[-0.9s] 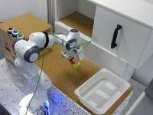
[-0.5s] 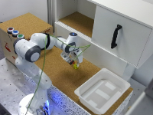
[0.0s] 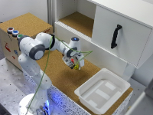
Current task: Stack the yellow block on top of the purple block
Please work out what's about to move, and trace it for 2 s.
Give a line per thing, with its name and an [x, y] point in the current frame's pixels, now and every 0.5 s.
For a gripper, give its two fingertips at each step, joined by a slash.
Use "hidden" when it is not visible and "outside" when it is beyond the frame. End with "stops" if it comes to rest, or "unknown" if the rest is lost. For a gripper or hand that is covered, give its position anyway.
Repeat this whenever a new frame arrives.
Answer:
yellow block: [76, 66] [76, 67] [74, 63] [71, 57] [68, 51]
gripper: [80, 66]/[75, 61] [81, 67]/[76, 62] [79, 65]/[77, 63] [79, 58]/[77, 56] [71, 50]/[69, 49]

